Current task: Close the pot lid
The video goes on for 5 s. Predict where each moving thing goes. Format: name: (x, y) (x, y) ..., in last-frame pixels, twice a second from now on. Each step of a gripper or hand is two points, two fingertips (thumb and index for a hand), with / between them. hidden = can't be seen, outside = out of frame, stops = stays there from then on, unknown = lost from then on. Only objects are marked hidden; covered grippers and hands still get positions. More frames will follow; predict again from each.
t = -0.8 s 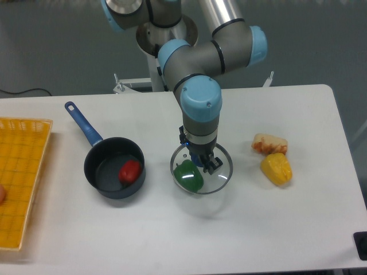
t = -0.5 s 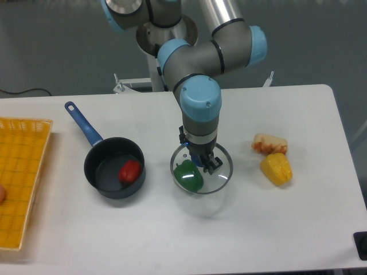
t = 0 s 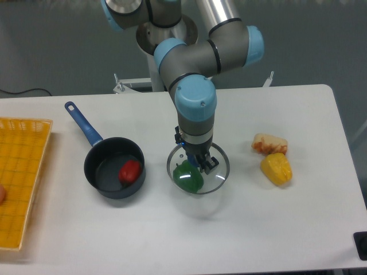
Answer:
glass pot lid with blue knob: (198, 168) (175, 167) (154, 166) (136, 165) (124, 164) (121, 164) (120, 164) (118, 164) (117, 164) (115, 164) (114, 164)
gripper: (202, 168)/(192, 156) (183, 167)/(173, 155) (147, 168)/(137, 157) (132, 166)/(123, 154) (122, 165)/(113, 154) (121, 165)/(112, 154) (120, 166)/(111, 154) (118, 167)/(109, 155) (116, 167)/(108, 155) stops

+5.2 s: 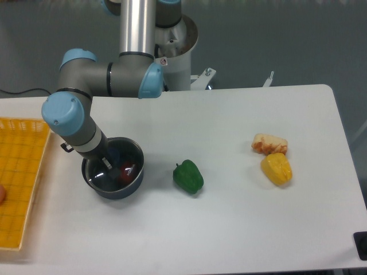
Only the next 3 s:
human hand: outside outside outside outside outside (102, 183)/(111, 165) (96, 174)/(104, 150)
gripper: (113, 169)/(104, 156) (115, 173)/(99, 150) (119, 175)/(102, 153) (151, 176)/(136, 151) (203, 165)/(189, 138) (242, 144)/(229, 116) (241, 124)/(228, 97)

